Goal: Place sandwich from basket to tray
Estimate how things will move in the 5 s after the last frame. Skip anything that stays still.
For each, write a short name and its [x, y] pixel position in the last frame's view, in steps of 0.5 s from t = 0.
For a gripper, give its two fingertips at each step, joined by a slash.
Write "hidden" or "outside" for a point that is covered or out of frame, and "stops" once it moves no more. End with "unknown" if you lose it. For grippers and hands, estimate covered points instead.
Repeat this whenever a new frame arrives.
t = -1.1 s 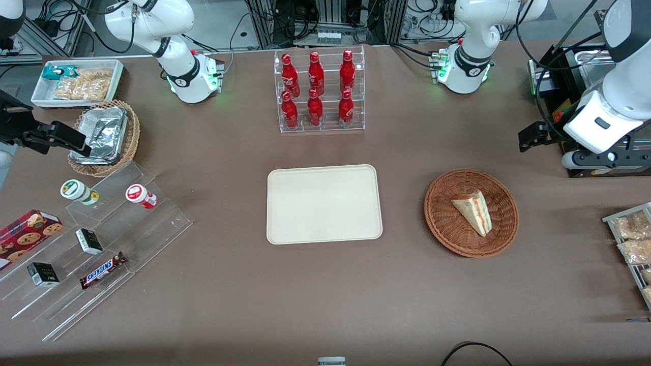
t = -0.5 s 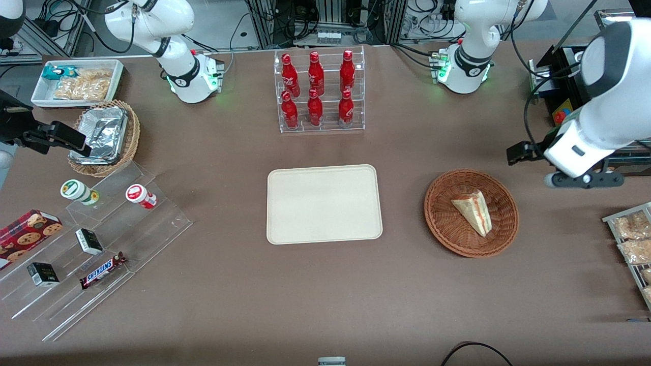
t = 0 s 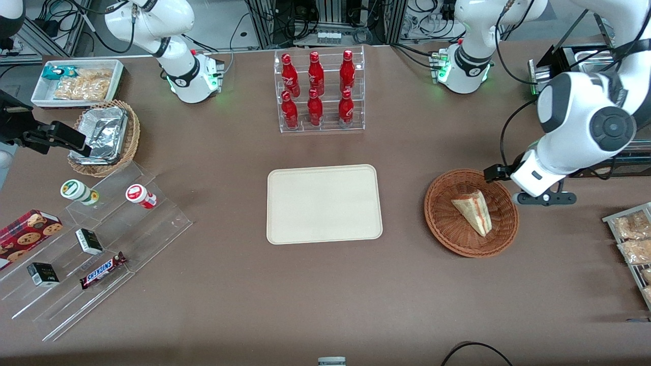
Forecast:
triangular sandwich: [474, 211] [474, 211] [474, 211] [474, 212] [473, 212] [453, 201] hidden [333, 208] [328, 208] stops
gripper: [488, 180]/[521, 180] [476, 192]/[503, 184] [467, 203]/[489, 189] [463, 210]/[482, 197] [470, 206]/[475, 202] [452, 191]/[457, 190] [397, 198]/[402, 197] [347, 200]/[352, 200] [326, 201]/[330, 200] [322, 200]/[326, 199] [316, 199]/[331, 197]

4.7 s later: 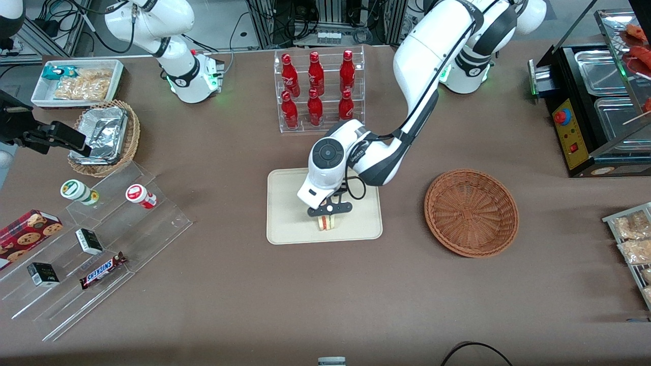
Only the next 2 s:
gripper: [322, 199]/[326, 198] [314, 199]/[336, 196] [350, 198]/[380, 192] [413, 198]/[446, 194] [466, 183]/[501, 180]

